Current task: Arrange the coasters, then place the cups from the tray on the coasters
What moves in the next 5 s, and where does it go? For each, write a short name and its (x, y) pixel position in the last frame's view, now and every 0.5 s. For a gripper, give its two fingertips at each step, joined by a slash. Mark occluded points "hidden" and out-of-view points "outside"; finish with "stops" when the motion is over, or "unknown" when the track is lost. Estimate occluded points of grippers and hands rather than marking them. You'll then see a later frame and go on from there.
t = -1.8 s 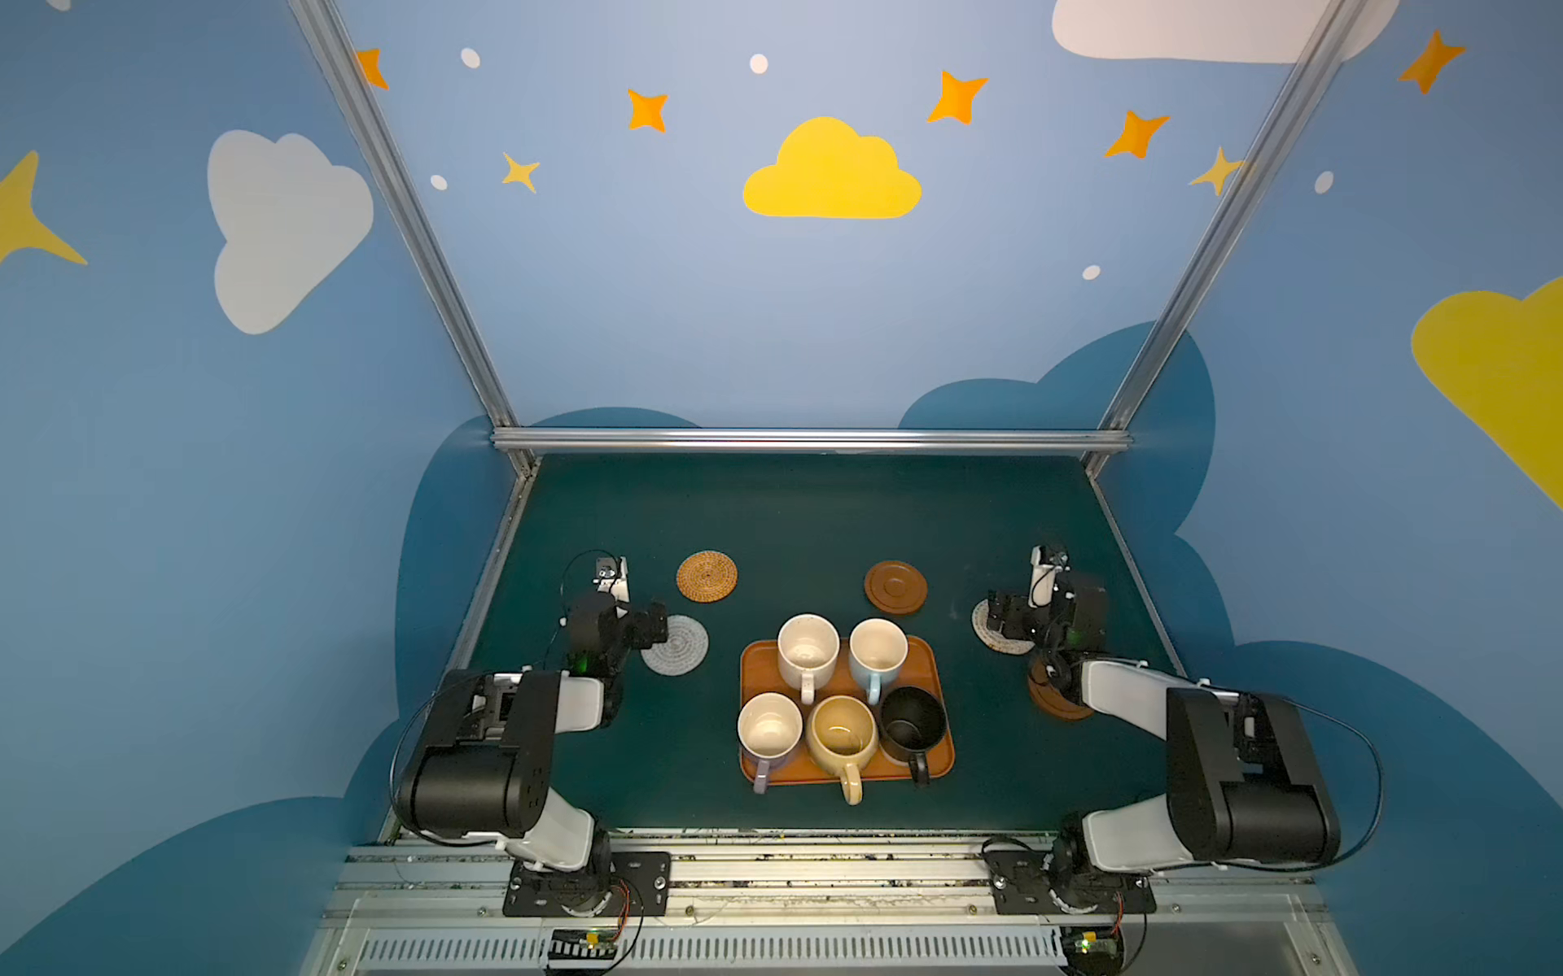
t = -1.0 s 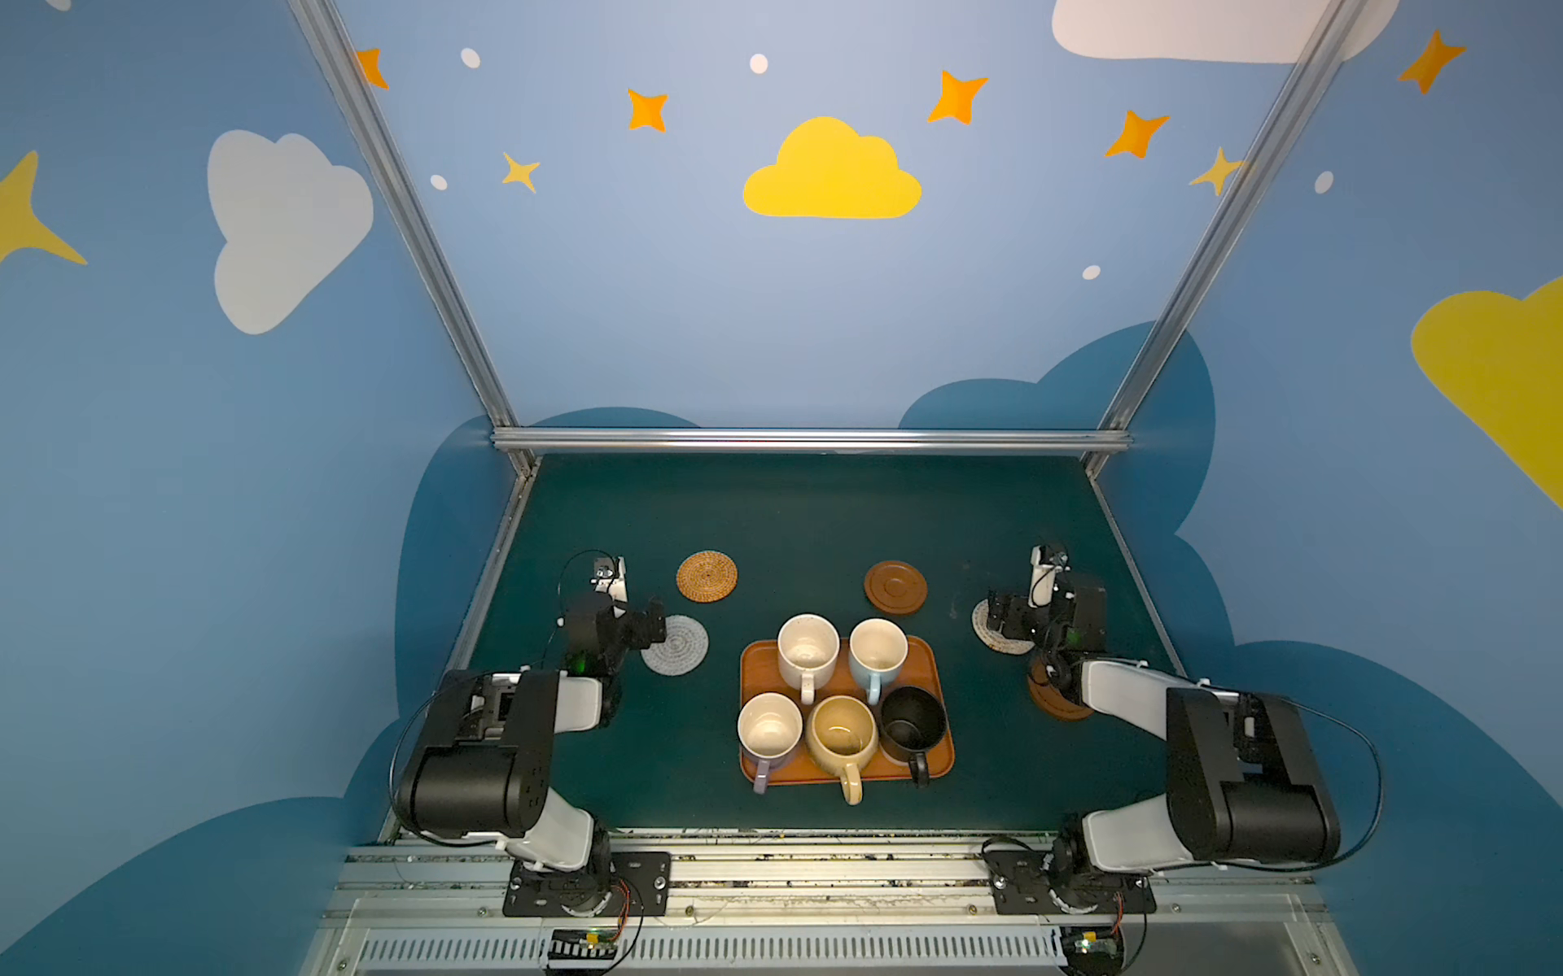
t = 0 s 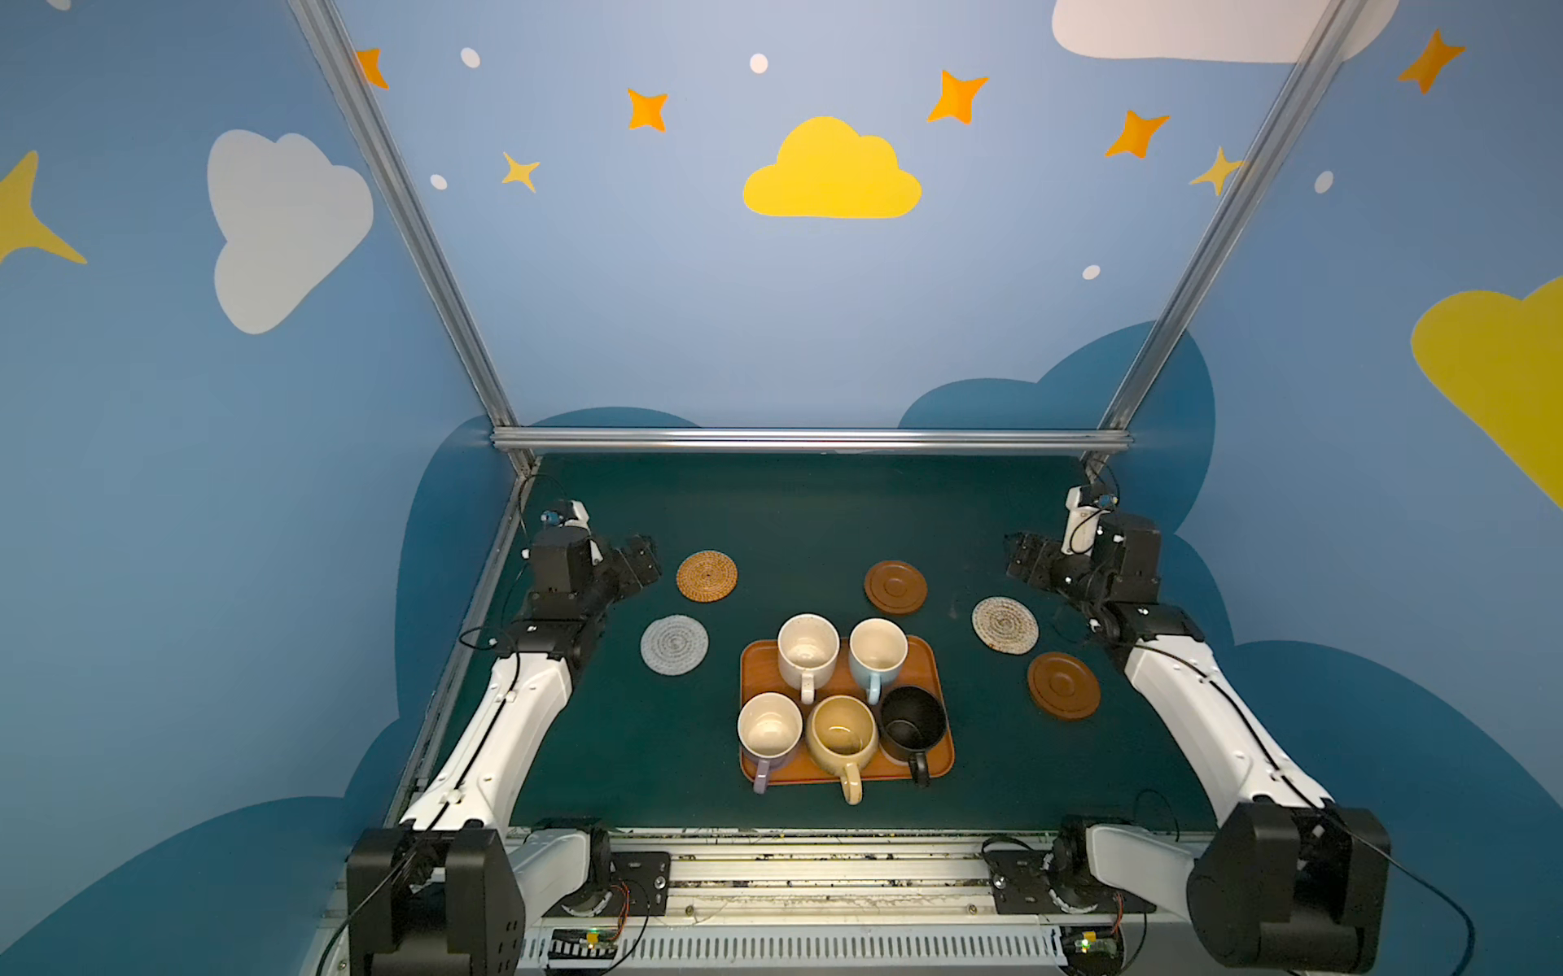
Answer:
grey woven coaster: (674, 644) (674, 644) (674, 644) (674, 644) (674, 643) (675, 620) (676, 598) (686, 606) stops
robot's left gripper: (596, 567)/(648, 542) (630, 632)/(680, 606) (644, 631)/(692, 613) (636, 663)/(686, 649) (648, 656)/(678, 648) (631, 620)/(655, 612) (656, 607)/(682, 601) (670, 616)/(697, 611) (668, 625)/(699, 620) (679, 566)/(729, 558) (696, 562)/(735, 558)
robot's right gripper: (1006, 539)/(1057, 550) (937, 550)/(979, 557) (930, 554)/(974, 557) (928, 577)/(971, 582) (921, 576)/(960, 579) (914, 561)/(953, 566) (920, 559)/(959, 564) (923, 560)/(963, 564) (924, 556)/(963, 562) (922, 561)/(961, 568) (912, 575)/(949, 582)

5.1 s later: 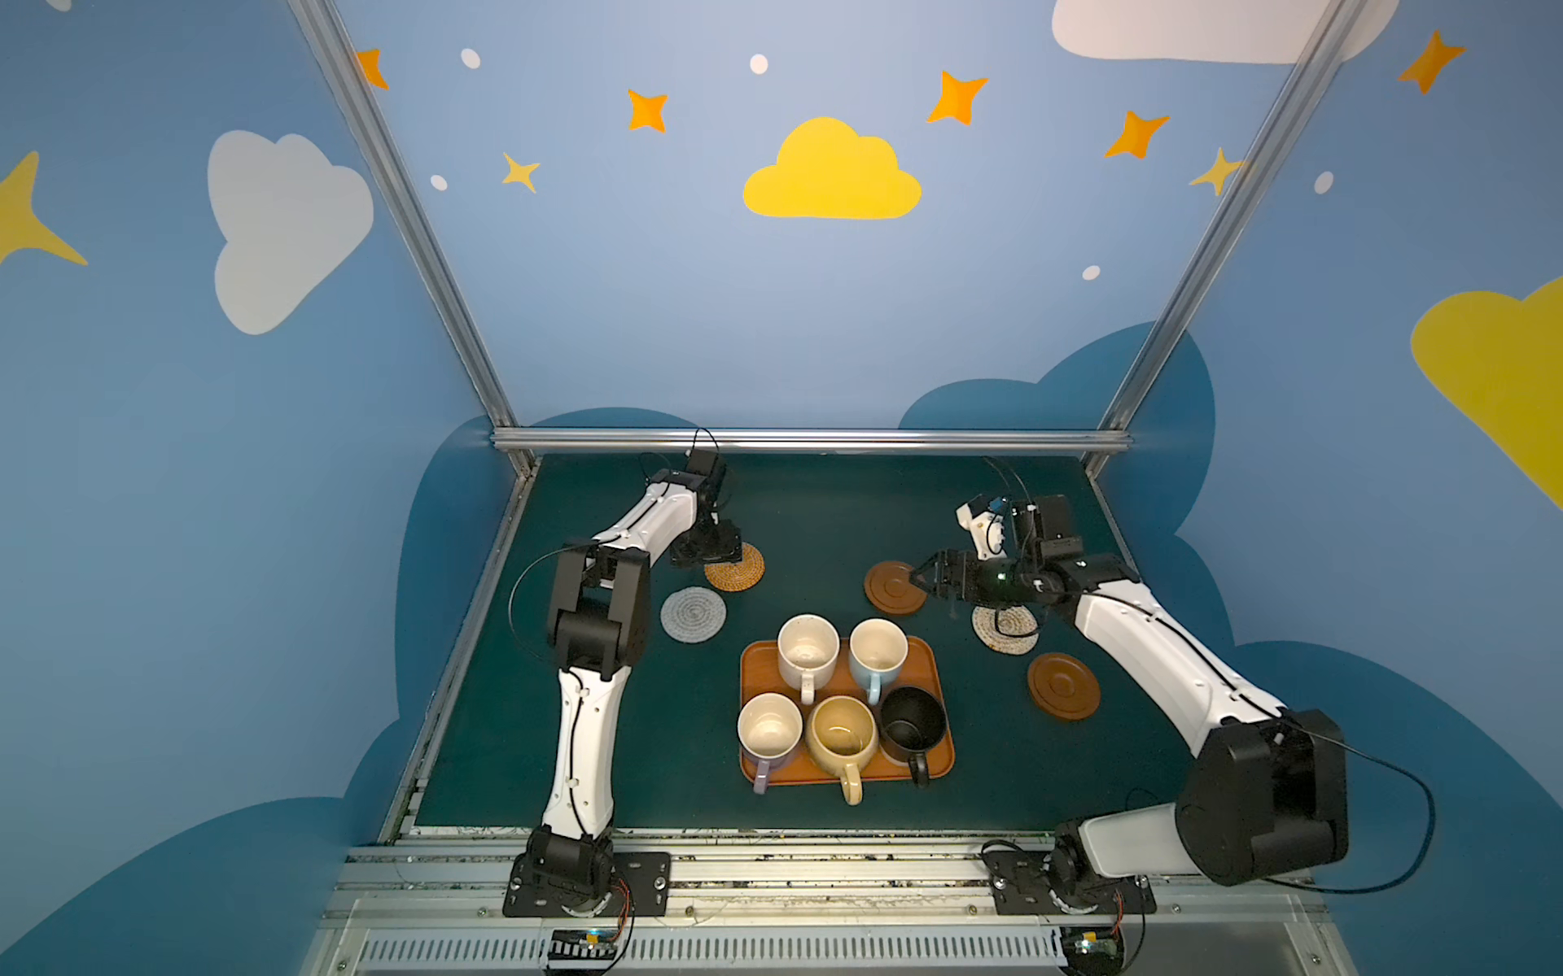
tan wicker coaster: (735, 566) (752, 574) (765, 585) (772, 598) stops
robot's left gripper: (693, 562)/(733, 559) (711, 563)/(744, 566) (743, 575)/(774, 584) (743, 596)/(772, 605) (744, 597)/(777, 606) (743, 587)/(774, 596) (744, 584)/(776, 592) (746, 555)/(784, 561) (747, 539)/(791, 540) (754, 557)/(799, 552) (752, 561)/(796, 552)
robot's right gripper: (913, 577)/(951, 583) (916, 579)/(953, 587) (914, 584)/(951, 592) (912, 586)/(949, 596) (914, 587)/(952, 598) (915, 589)/(952, 602) (912, 594)/(949, 605) (906, 591)/(938, 598) (899, 591)/(926, 596) (890, 593)/(909, 594) (880, 594)/(900, 595)

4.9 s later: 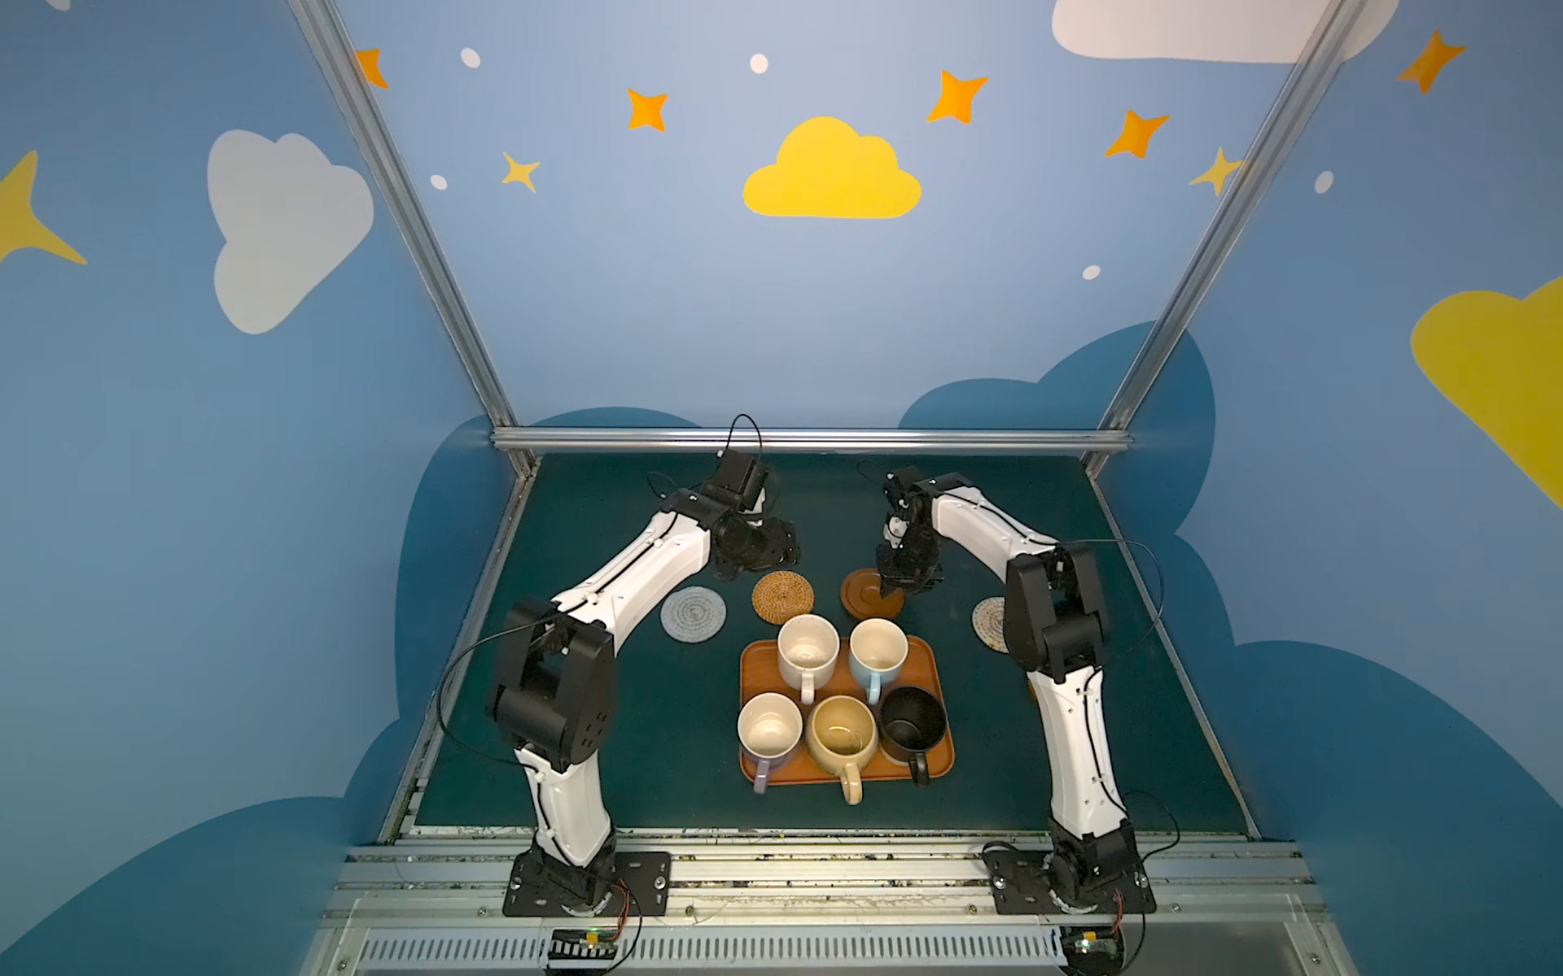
cream patterned coaster: (1004, 625) (1004, 625) (1004, 625) (1004, 625) (1004, 625) (1004, 625) (1004, 625) (997, 621) (973, 607) (957, 599) (947, 598)
robot's left gripper: (752, 561)/(796, 553) (756, 553)/(803, 544) (764, 533)/(818, 526) (807, 531)/(856, 534) (829, 545)/(879, 549) (823, 550)/(875, 550) stops
robot's right gripper: (881, 595)/(899, 595) (877, 592)/(902, 593) (884, 555)/(931, 556) (955, 551)/(1012, 557) (993, 594)/(1044, 613) (1001, 610)/(1041, 630) (1007, 622)/(1036, 636) (1005, 624)/(1031, 635) (979, 610)/(1003, 618) (962, 598)/(985, 605) (952, 600)/(975, 606)

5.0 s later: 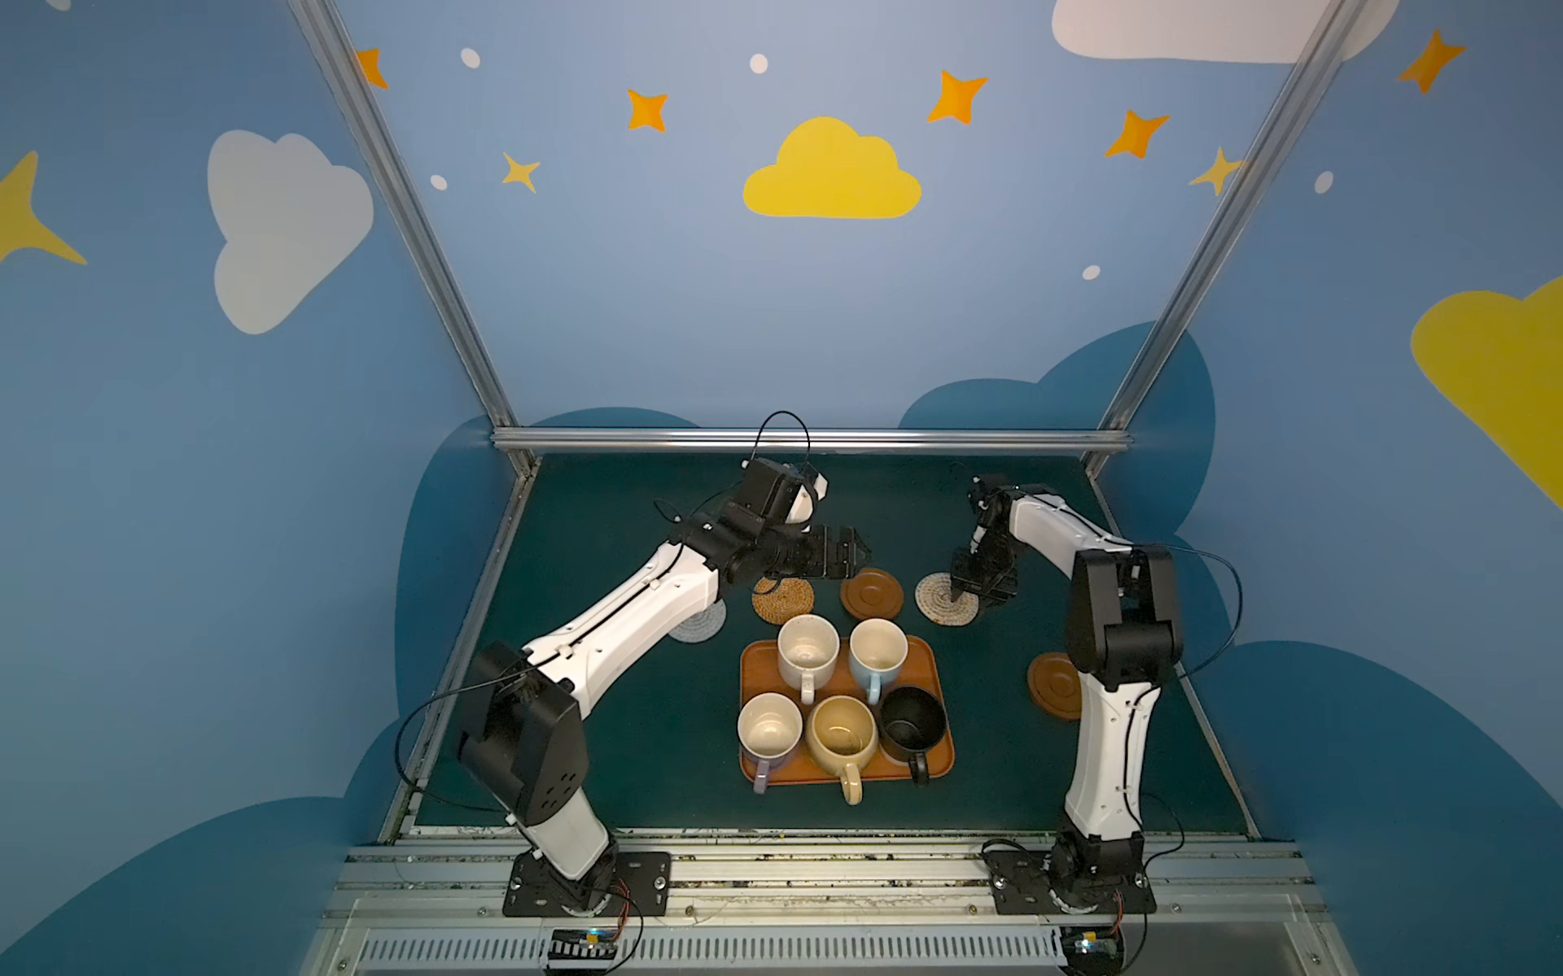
brown wooden coaster: (1062, 686) (1062, 686) (1062, 686) (1062, 686) (1062, 686) (1059, 684) (1052, 679) (1039, 660) (1026, 641) (1018, 630) (1018, 630)
robot's left gripper: (814, 556)/(867, 555) (810, 557)/(863, 555) (807, 551)/(860, 553) (815, 561)/(866, 567) (813, 600)/(862, 604) (817, 590)/(866, 595) (817, 590)/(866, 595) (813, 589)/(862, 593) (803, 586)/(853, 589) (795, 581)/(844, 583) (789, 581)/(839, 582)
robot's right gripper: (952, 600)/(975, 606) (954, 592)/(987, 601) (999, 565)/(1059, 574) (1029, 613)/(1089, 638) (1055, 658)/(1093, 691) (1060, 689)/(1082, 716) (1059, 689)/(1074, 707) (1051, 666)/(1065, 681) (1038, 637)/(1053, 650) (1039, 618)/(1053, 631) (1034, 613)/(1064, 636)

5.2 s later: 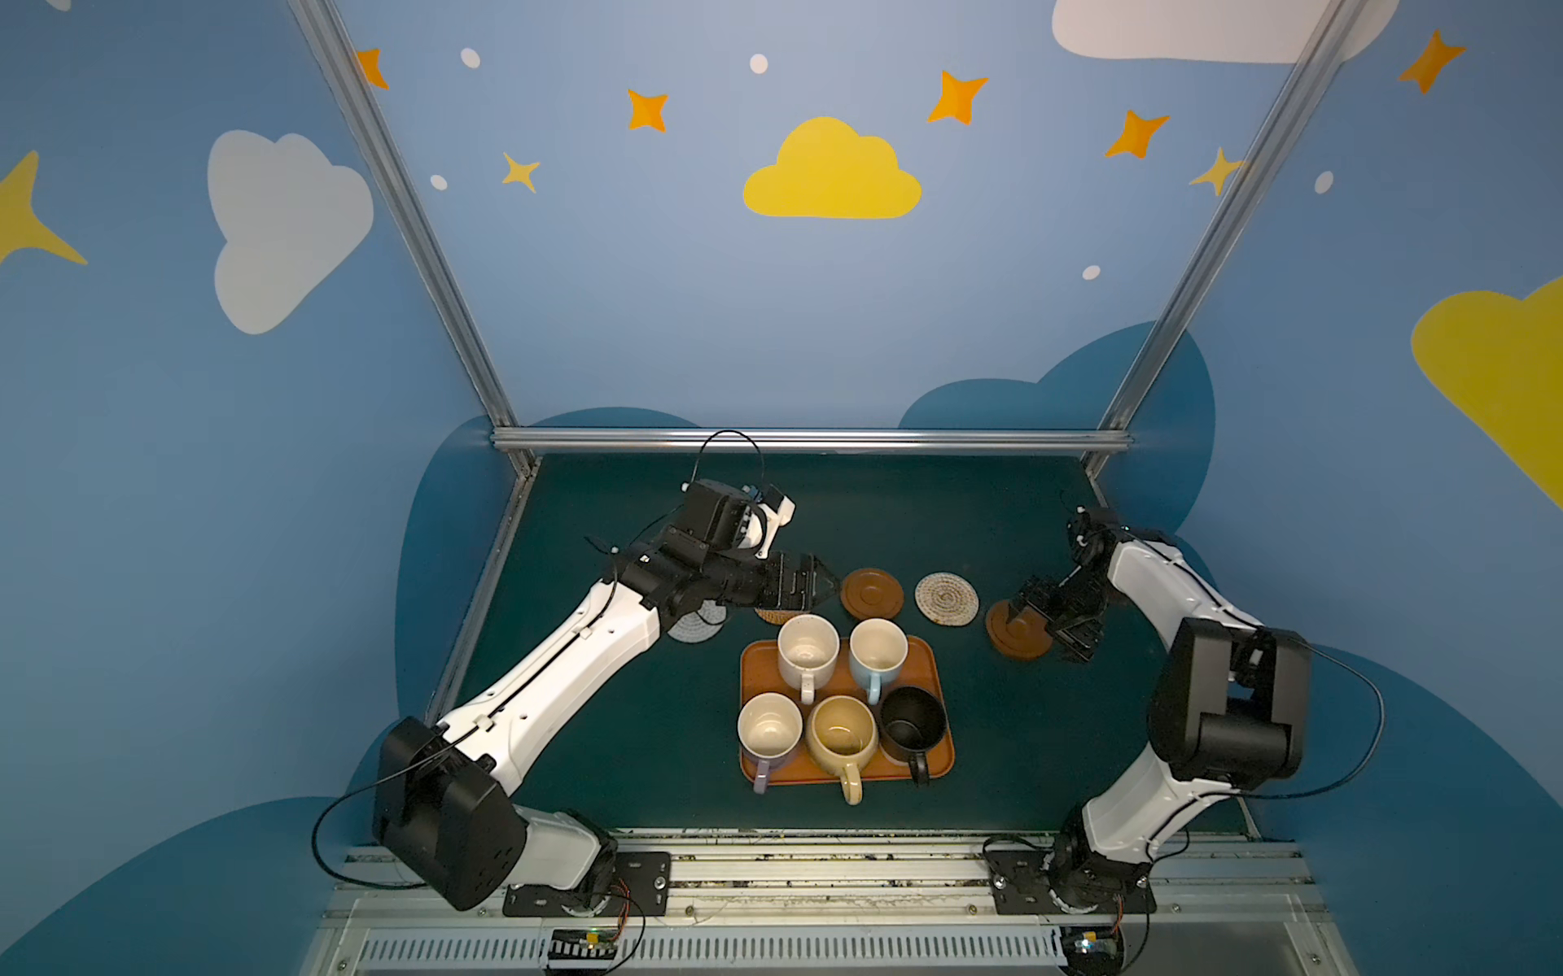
robot's left gripper: (788, 584)/(837, 585) (813, 574)/(861, 576) (825, 570)/(874, 572) (826, 571)/(874, 572) (827, 573)/(876, 573) (826, 572)/(875, 573) (823, 570)/(873, 571) stops

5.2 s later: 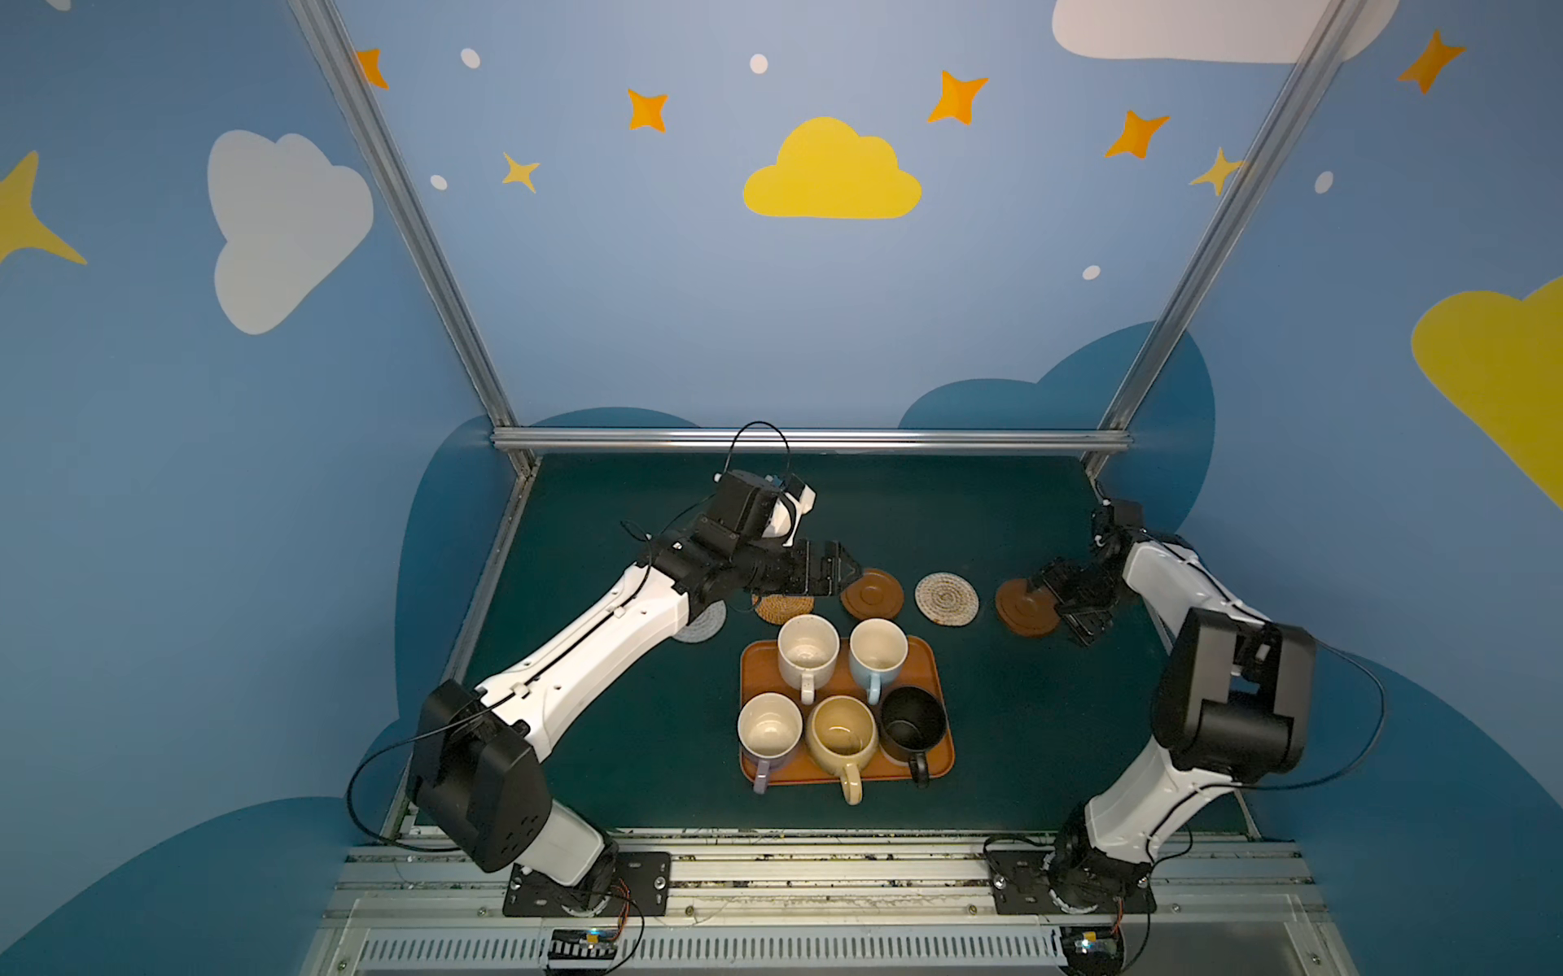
white mug: (808, 651) (808, 651) (808, 651) (808, 651) (808, 651) (808, 651) (808, 651) (808, 648) (804, 637) (772, 608) (723, 578)
robot's left gripper: (806, 571)/(858, 570) (789, 601)/(839, 600) (796, 662)/(834, 663) (791, 681)/(820, 682) (796, 687)/(818, 688) (801, 689)/(811, 690) (799, 687)/(809, 688) (800, 681)/(810, 682) (797, 668)/(807, 669) (765, 624)/(775, 624) (698, 609)/(708, 608)
robot's right gripper: (1028, 594)/(1060, 633) (987, 577)/(1027, 608) (917, 606)/(958, 623) (913, 622)/(953, 641) (913, 624)/(951, 642) (882, 638)/(919, 650) (873, 639)/(910, 651) (872, 634)/(909, 645) (870, 627)/(905, 635) (830, 626)/(867, 623) (761, 606)/(800, 600)

